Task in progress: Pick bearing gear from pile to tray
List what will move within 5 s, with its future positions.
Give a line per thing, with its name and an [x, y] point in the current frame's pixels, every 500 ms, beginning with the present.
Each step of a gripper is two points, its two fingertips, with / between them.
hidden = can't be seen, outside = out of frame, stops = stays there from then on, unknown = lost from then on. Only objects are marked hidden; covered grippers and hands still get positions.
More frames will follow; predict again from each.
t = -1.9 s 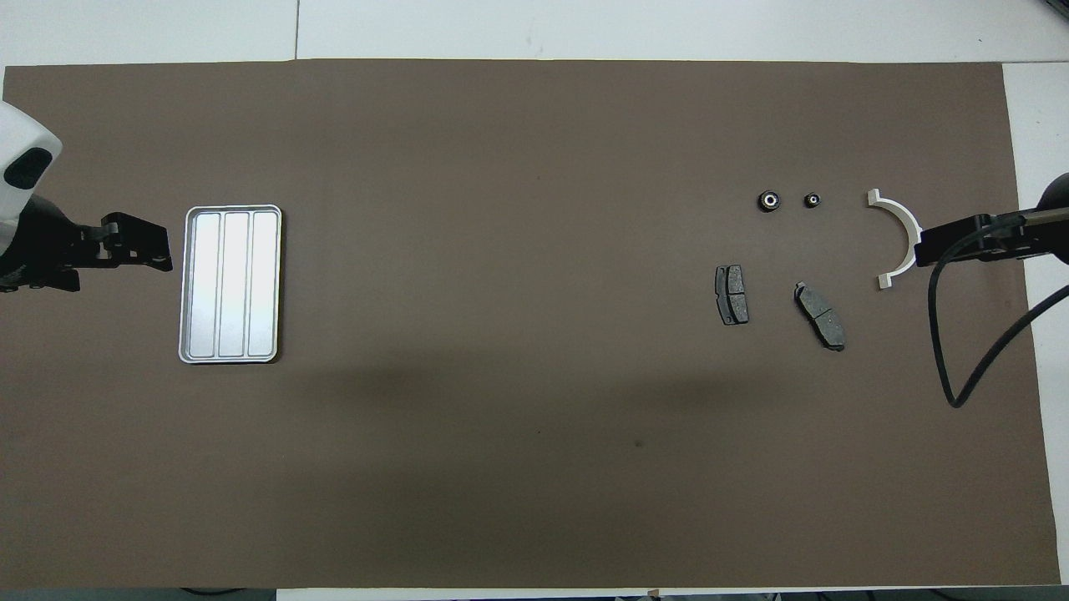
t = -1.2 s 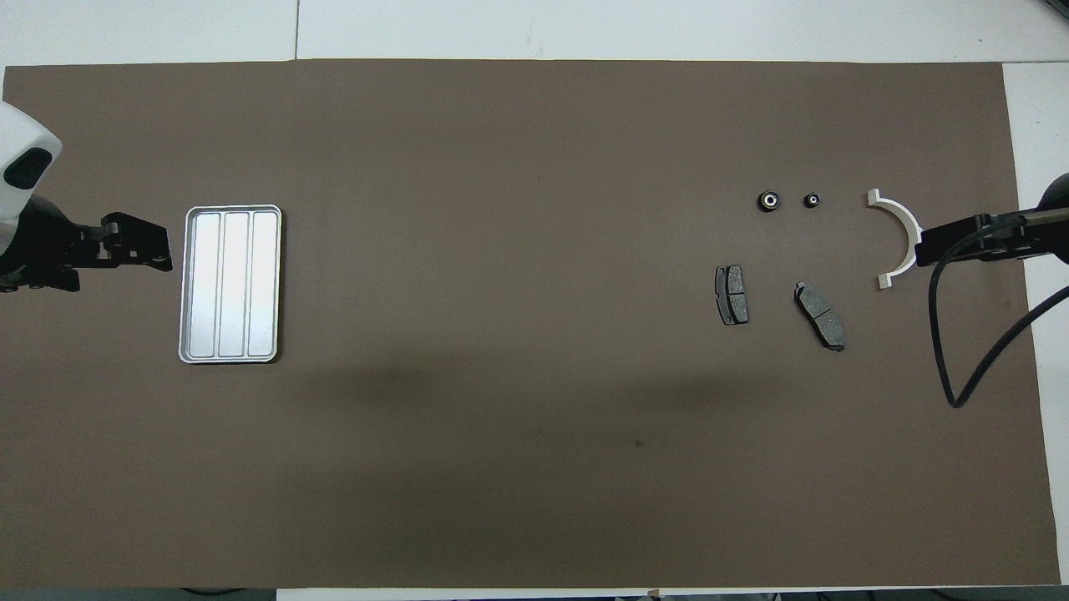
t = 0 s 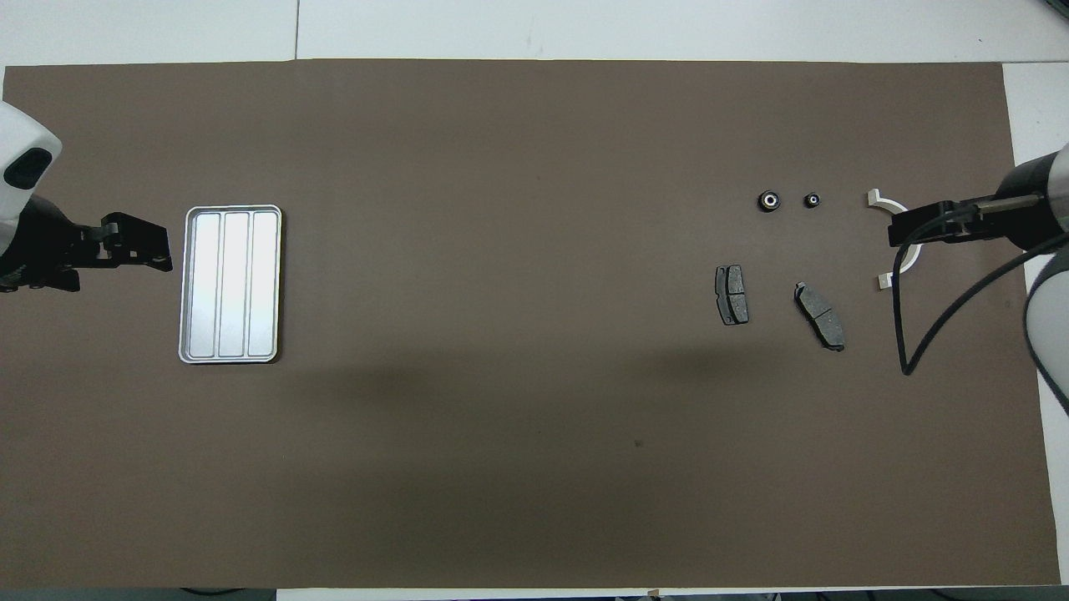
robot's right gripper: [963, 227]/[880, 234] [854, 221]/[789, 227] [808, 211]/[750, 210] [785, 209]/[729, 206] [800, 196]/[744, 192] [796, 201]/[744, 197] [789, 202]/[750, 199] [781, 204]/[759, 202] [766, 202]/[740, 200] [577, 266]/[553, 253] [462, 312]/[442, 297]

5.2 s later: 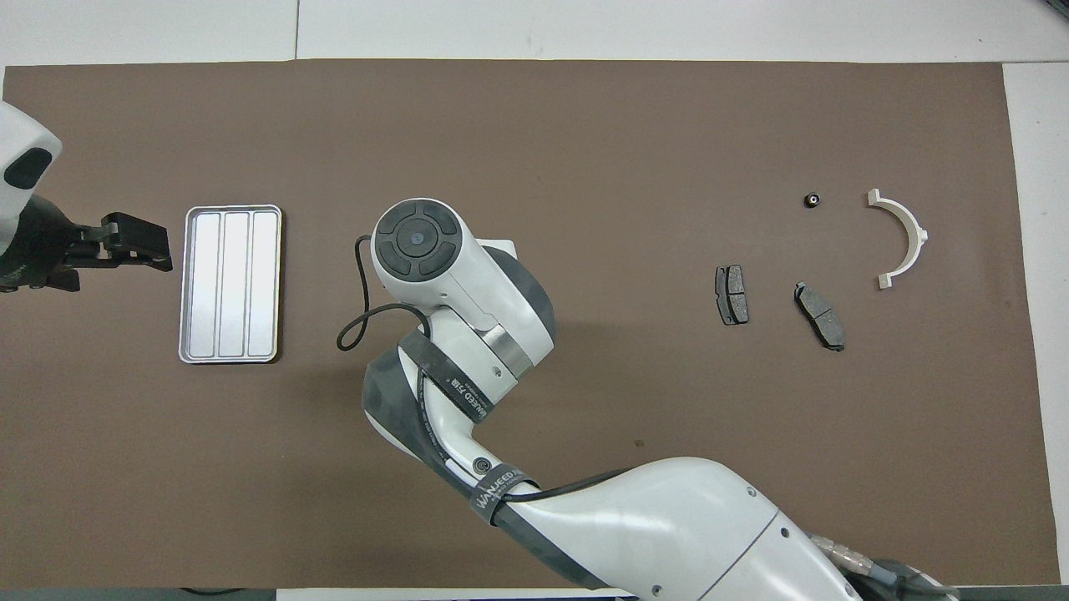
robot's left gripper: [161, 260]/[73, 279] [161, 260]/[73, 279] [161, 260]/[73, 279] [161, 260]/[73, 279] [161, 260]/[73, 279] [161, 260]/[74, 279] [200, 266]/[116, 286] [397, 254]/[333, 283] [482, 270]/[429, 296] [491, 280]/[439, 305] [482, 293]/[445, 311]
robot's right gripper: [458, 311]/[439, 296] [467, 307]/[450, 294] [481, 316]/[459, 299] [616, 232]/[551, 207] [833, 152]/[764, 160] [840, 173]/[780, 185] [844, 185]/[789, 195] [839, 188]/[784, 198] [834, 191]/[784, 201] stops

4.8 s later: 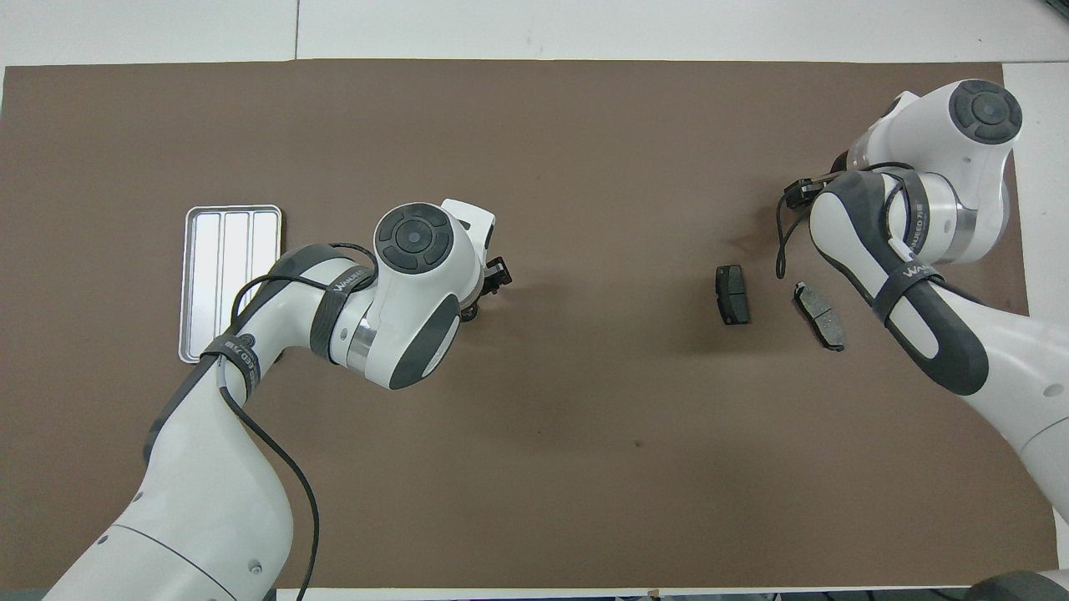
larger black bearing gear: [468, 311] [468, 311] [468, 311] [418, 302] [332, 298] [261, 312] [225, 325] [228, 327] [232, 328] [234, 329] hidden
robot's left gripper: [487, 286]/[440, 308] [483, 294]/[446, 312] [478, 298]/[457, 309] [458, 296]/[439, 305] [313, 289]/[290, 295] [225, 303]/[203, 307] [233, 318]/[211, 321] [238, 320]/[216, 323] [242, 323]/[221, 326] [256, 300]/[202, 308] [370, 277]/[330, 291]
robot's right gripper: [835, 194]/[791, 202] [825, 197]/[797, 202] [816, 198]/[803, 201] [822, 193]/[807, 196] [832, 213]/[813, 214] [598, 290]/[580, 282] [504, 313]/[490, 304] [489, 305]/[477, 297] [495, 307]/[482, 300] [517, 305]/[486, 286] [666, 204]/[595, 194]

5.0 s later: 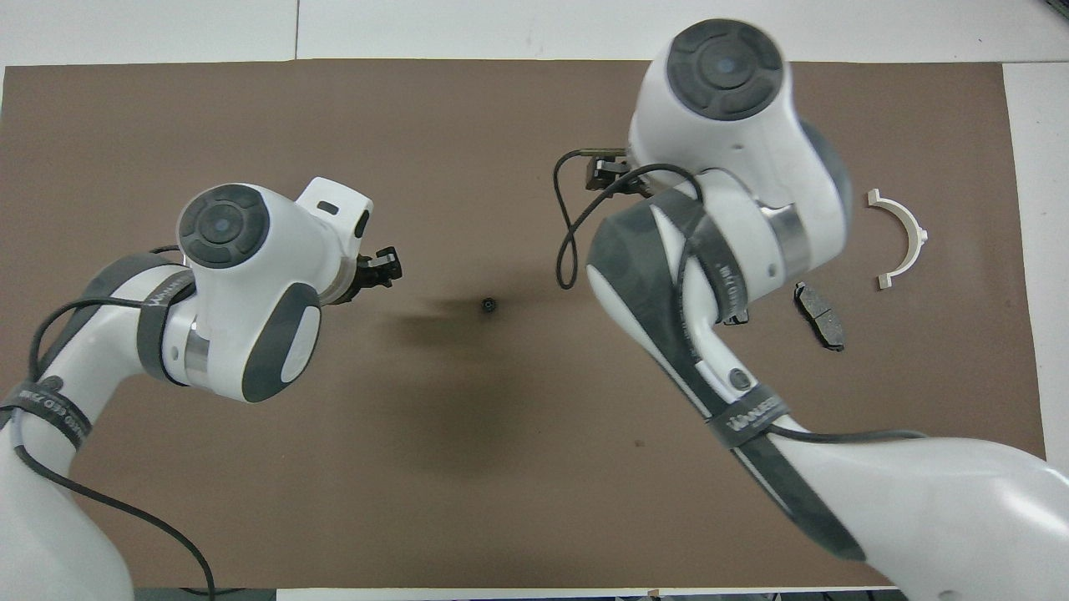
smaller black bearing gear: [488, 305] hidden hidden hidden hidden hidden [264, 247] [237, 256] stops
robot's left gripper: [379, 276]/[340, 291] [500, 286]/[468, 302] [496, 290]/[469, 303] [501, 297]/[474, 310] [492, 301]/[479, 308] [372, 253]/[358, 260] [230, 245]/[215, 249] [238, 252]/[224, 256] stops
robot's right gripper: [679, 199]/[608, 191] [869, 153]/[789, 167] [938, 159]/[851, 175] [995, 204]/[899, 219] [1017, 263]/[921, 273] stops

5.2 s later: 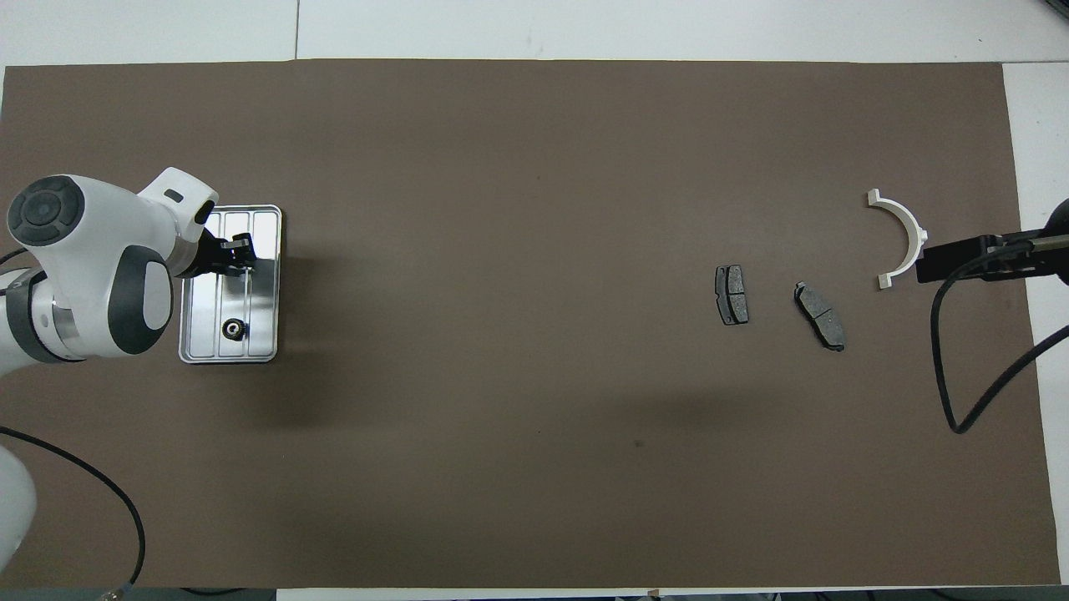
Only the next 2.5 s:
robot's left gripper: [245, 257]/[221, 263] [223, 245]/[159, 262] [137, 271]/[53, 293] [133, 270]/[48, 291] [140, 251]/[57, 271] [136, 247]/[52, 267]

